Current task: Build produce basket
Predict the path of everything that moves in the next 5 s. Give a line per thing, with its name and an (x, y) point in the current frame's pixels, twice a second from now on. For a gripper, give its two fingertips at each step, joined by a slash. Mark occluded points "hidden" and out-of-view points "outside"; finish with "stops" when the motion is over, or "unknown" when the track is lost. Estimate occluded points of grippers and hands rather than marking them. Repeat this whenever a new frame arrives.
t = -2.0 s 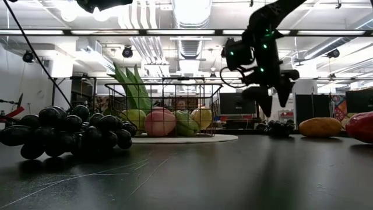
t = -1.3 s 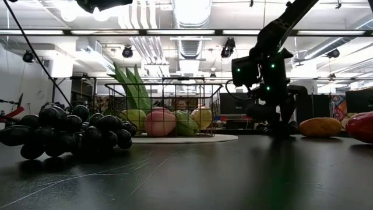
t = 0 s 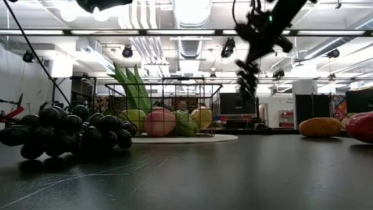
small dark grape bunch: (247, 79) (203, 58) (184, 88) (190, 101) (196, 109) stops
orange-brown potato: (320, 127) (320, 127) (320, 127) (320, 127) (320, 127) (320, 127) (320, 127) (320, 127) (320, 127) (320, 127) (307, 125)
right gripper: (245, 65)/(249, 65) (204, 45)/(208, 46) (181, 75)/(185, 76) (188, 91)/(194, 89) (196, 72)/(205, 72) (230, 67)/(241, 66) (265, 77)/(276, 71) (300, 100)/(309, 90) (315, 121)/(322, 110) (314, 136)/(319, 128) (305, 138)/(311, 131)

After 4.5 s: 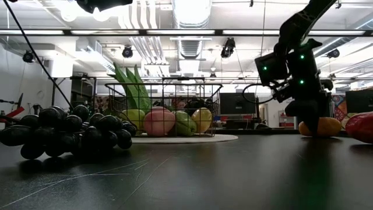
orange-brown potato: (320, 127) (307, 125) (285, 92) (250, 40) (241, 27) (240, 28) (223, 40) (196, 59) (169, 78) (159, 90) (164, 102)
left gripper: outside outside outside outside outside (251, 2)/(234, 21) (234, 18)/(219, 33) (207, 45)/(194, 54) (180, 73)/(169, 75) (170, 85)/(161, 86) (174, 84)/(162, 82)
right gripper: (314, 136)/(319, 128) (305, 138)/(311, 131) (280, 101)/(286, 95) (241, 39)/(250, 37) (234, 22)/(241, 29) (233, 22)/(240, 29) (234, 21)/(238, 31) (236, 18)/(235, 34) (239, 15)/(232, 36) stops

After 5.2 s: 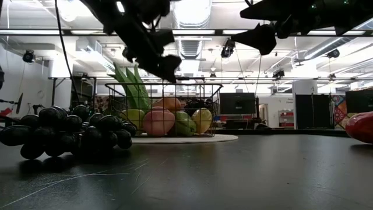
long red-orange fruit: (368, 127) (368, 127) (368, 127) (367, 127) (358, 124) (310, 96) (256, 36) (215, 8) (191, 25) (188, 70) (190, 88)
left gripper: (175, 83)/(161, 80) (181, 40)/(169, 41) (181, 34)/(170, 36) (181, 32)/(171, 33) (180, 30)/(170, 31) (168, 19)/(161, 20) (148, 6)/(141, 8) (138, 1)/(132, 2) stops
right gripper: (240, 14)/(230, 38) (254, 48)/(257, 74) (310, 86)/(309, 97) (369, 125)/(362, 119) (366, 128)/(361, 120) (310, 94)/(312, 88) (252, 31)/(258, 28) (213, 1)/(219, 3) (186, 18)/(193, 20) (181, 65)/(188, 62) (187, 67)/(197, 66)

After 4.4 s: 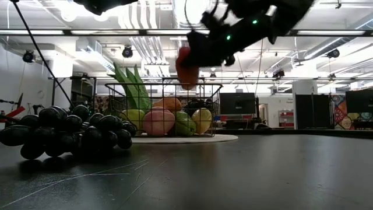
long red-orange fruit: (188, 68) (189, 85) (191, 103) stops
large dark grape bunch with leaf: (69, 132) (69, 132) (69, 132) (69, 132) (69, 132) (69, 132) (67, 132) (65, 132) (72, 132) (108, 131) (108, 131)
left gripper: (138, 0)/(132, 1) (138, 1)/(132, 2) (138, 2)/(132, 4) (139, 2)/(133, 1) (147, 22)/(140, 45) (124, 87)/(124, 95) (119, 120)/(117, 116) (131, 125)/(121, 120) (142, 106)/(129, 102) (149, 21)/(146, 21) (148, 52)/(150, 48)
right gripper: (180, 64)/(186, 62) (186, 67)/(196, 65) (193, 69)/(205, 69) (209, 59)/(217, 60) (218, 47)/(223, 49) (218, 44)/(222, 46) (218, 45)/(222, 47) (219, 47)/(223, 48) (220, 50)/(224, 51) (222, 58)/(225, 59) (224, 59)/(226, 60)

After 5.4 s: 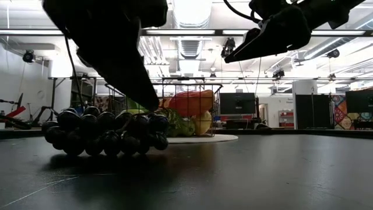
large dark grape bunch with leaf: (108, 131) (107, 131) (112, 120) (142, 71) (156, 45) (144, 75) (142, 91) (145, 94) stops
left gripper: (154, 112)/(153, 106) (153, 118)/(151, 113) (155, 110)/(151, 107) (164, 48)/(159, 48) (161, 23)/(155, 24) (150, 59)/(144, 60) (152, 73)/(143, 71) (141, 54)/(134, 53) (123, 47)/(119, 47) (105, 44)/(102, 45) (94, 42)/(92, 44)
right gripper: (224, 61)/(227, 62) (225, 62)/(227, 63) (225, 62)/(227, 64) (225, 62)/(227, 64) (225, 62)/(227, 64) (225, 62)/(227, 64) (225, 61)/(227, 62) (219, 50)/(221, 52) (233, 45)/(235, 48) (253, 43)/(255, 45) (276, 31)/(283, 26)

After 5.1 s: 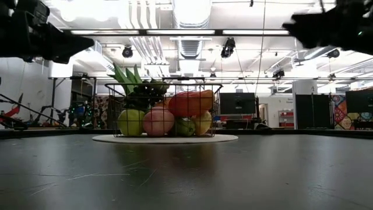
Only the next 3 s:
left gripper: (94, 42)/(93, 44) (97, 48)/(95, 50) (98, 52)/(96, 54) stops
right gripper: (282, 26)/(291, 17) (284, 27)/(293, 12) (283, 57)/(286, 58) (285, 56)/(285, 63) stops

